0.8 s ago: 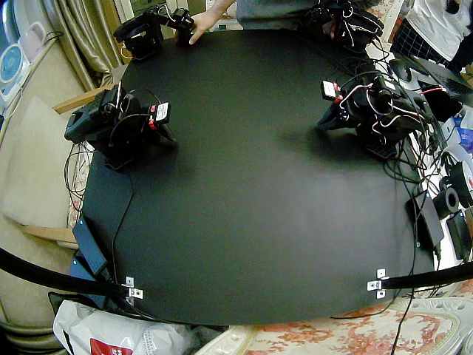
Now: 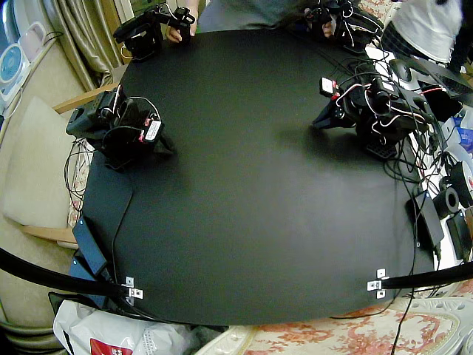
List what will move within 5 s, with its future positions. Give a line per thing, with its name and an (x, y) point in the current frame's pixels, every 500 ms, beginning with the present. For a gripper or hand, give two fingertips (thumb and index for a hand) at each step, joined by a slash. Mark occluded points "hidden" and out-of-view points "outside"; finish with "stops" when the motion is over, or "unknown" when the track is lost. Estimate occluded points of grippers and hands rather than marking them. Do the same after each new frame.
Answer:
left gripper: (174, 153)/(171, 155) (180, 147)/(178, 150) (182, 144)/(180, 147) (181, 144)/(179, 146) (180, 143)/(178, 146) (180, 142)/(178, 144) (180, 141)/(178, 143) (180, 140)/(178, 142) (180, 139)/(178, 142) stops
right gripper: (311, 125)/(313, 128) (312, 125)/(314, 128) (319, 98)/(320, 101) (332, 52)/(330, 57) (344, 6)/(341, 13) (308, 39)/(309, 46) (271, 72)/(278, 80) (304, 55)/(309, 58) (310, 83)/(314, 88) (304, 88)/(308, 92) (297, 110)/(311, 127)
hand on the left: (180, 38)/(177, 41) (176, 28)/(190, 30) (174, 24)/(194, 25) (172, 23)/(193, 24) (171, 23)/(191, 22) stops
hand on the right: (310, 16)/(323, 24) (308, 15)/(322, 24) outside outside outside outside outside outside outside outside (310, 2)/(324, 1)
middle hand with red bracelet: outside outside outside outside outside outside (248, 80)/(247, 104) (247, 72)/(247, 97) (244, 53)/(224, 97) (230, 31)/(188, 100) (231, 38)/(196, 106)

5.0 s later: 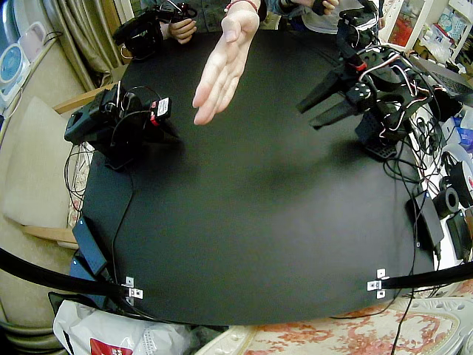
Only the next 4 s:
right gripper: (297, 110)/(311, 127) (300, 99)/(309, 108) (310, 117)/(318, 122) outside outside outside (366, 2)/(361, 4) (325, 11)/(326, 14) (292, 60)/(297, 65)
hand on the right: (310, 2)/(324, 1) outside outside outside outside outside outside outside (293, 2)/(302, 3)
middle hand with red bracelet: (231, 38)/(196, 106) (238, 61)/(204, 113) outside outside outside outside outside outside outside

